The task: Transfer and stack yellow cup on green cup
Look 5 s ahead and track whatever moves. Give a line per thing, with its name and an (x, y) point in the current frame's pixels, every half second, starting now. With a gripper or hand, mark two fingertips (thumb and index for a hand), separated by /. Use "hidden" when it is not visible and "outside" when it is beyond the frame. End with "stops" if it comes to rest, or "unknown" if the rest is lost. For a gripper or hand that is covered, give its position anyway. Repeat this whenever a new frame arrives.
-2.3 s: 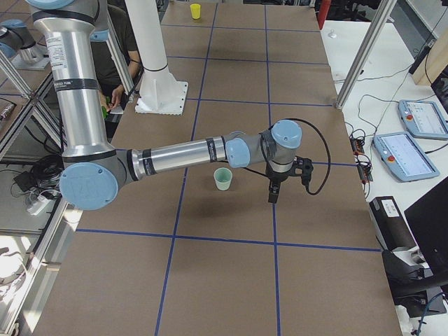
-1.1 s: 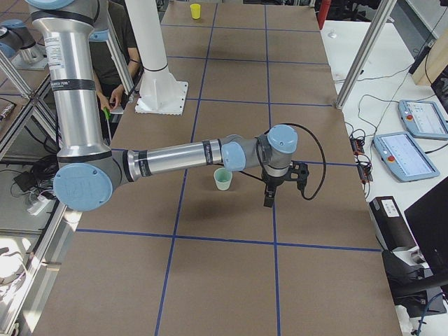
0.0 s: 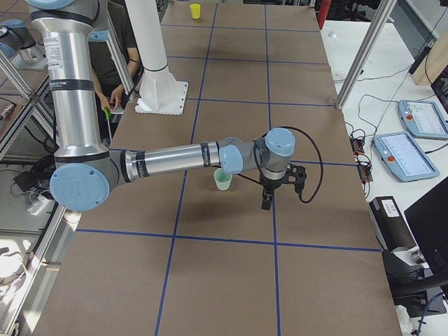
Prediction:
bystander's hand: outside outside outside outside (444, 20)/(443, 24) (439, 15)/(437, 20) (434, 12)/(432, 15) (431, 11)/(427, 13) (428, 10)/(423, 11) stops
robot's left gripper: outside outside outside (242, 3)/(247, 7) (236, 13)/(245, 16) (228, 13)/(238, 17) (218, 11)/(229, 14) (206, 9)/(217, 10) (198, 11)/(209, 10) (195, 11)/(206, 10) (195, 12)/(205, 10)
robot's right gripper: (268, 186)/(265, 207) (268, 186)/(265, 207) (267, 186)/(264, 207) (267, 186)/(264, 207) (267, 185)/(264, 206) (264, 182)/(263, 202) (261, 179)/(261, 199) (258, 177)/(259, 196) stops

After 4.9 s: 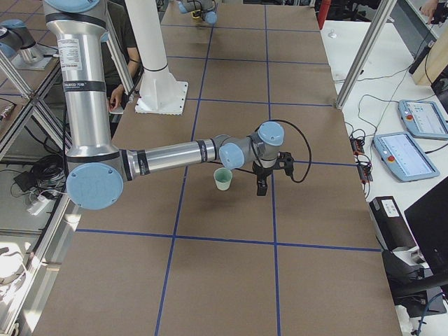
yellow cup: (195, 11) hidden hidden hidden hidden hidden hidden hidden hidden hidden (290, 22)
robot's left gripper: (195, 12)/(205, 10) (192, 12)/(202, 11) (188, 12)/(199, 10) (188, 12)/(199, 11) (188, 11)/(198, 10) (190, 6)/(197, 6) outside outside (243, 2)/(250, 6) (273, 13)/(279, 18) (289, 40)/(292, 46)
robot's right gripper: (257, 175)/(259, 194) (257, 173)/(259, 191) (258, 172)/(260, 191) (258, 172)/(260, 190) (257, 171)/(259, 190) (257, 171)/(259, 190) (256, 172)/(258, 190) (256, 171)/(258, 190) (258, 168)/(260, 187) (263, 157)/(265, 175) (274, 131)/(275, 148)

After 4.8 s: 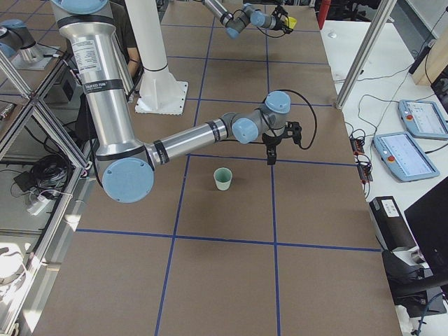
yellow cup: (290, 22) hidden hidden hidden hidden hidden (256, 88) stops
robot's left gripper: (286, 25)/(291, 31) (287, 58)/(287, 64) (280, 73)/(275, 77) (274, 79)/(268, 82) (272, 81)/(265, 84) (264, 85)/(256, 89) (261, 86)/(253, 92) stops
robot's right gripper: (268, 146)/(270, 163) (280, 118)/(281, 134) (285, 103)/(286, 119) (280, 86)/(279, 102) (271, 79)/(270, 95) (267, 76)/(267, 92) (263, 79)/(262, 94) (257, 80)/(257, 95) (254, 85)/(254, 96) stops

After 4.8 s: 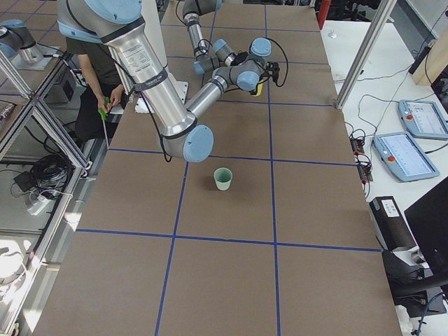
yellow cup: (257, 88) (255, 89) (254, 88) (253, 88) (251, 88) (254, 101) (256, 117) (255, 132) (240, 149) (225, 167) (225, 170)
robot's left gripper: (261, 86)/(252, 92) (259, 87)/(251, 93) (259, 87)/(251, 92) (258, 87)/(250, 93) (258, 86)/(247, 93) (260, 83)/(248, 91) (260, 83)/(248, 91) (262, 81)/(252, 89) (279, 76)/(272, 85) (288, 73)/(285, 80) (289, 72)/(287, 79)
robot's right gripper: (252, 84)/(252, 94) (253, 85)/(253, 92) (254, 85)/(254, 92) (254, 88)/(254, 89) (254, 87)/(254, 88) (255, 89)/(255, 90) (261, 100)/(261, 101) (250, 136)/(250, 137) (229, 162)/(229, 163) (222, 169)/(222, 170) (222, 172)/(222, 172)

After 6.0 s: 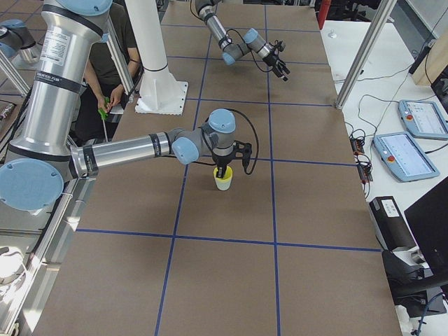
robot's left gripper: (288, 73)/(286, 79) (291, 67)/(290, 73) (294, 37)/(294, 42) (281, 14)/(280, 19) outside/(272, 4) outside outside outside stops
robot's right gripper: (223, 172)/(223, 175) (235, 158)/(232, 175) (264, 164)/(262, 184) (275, 175)/(275, 197) (278, 179)/(279, 201) (274, 182)/(275, 203) (268, 186)/(269, 208) (269, 183)/(270, 205) (268, 183)/(268, 205) (264, 186)/(264, 209) (260, 188)/(259, 210)

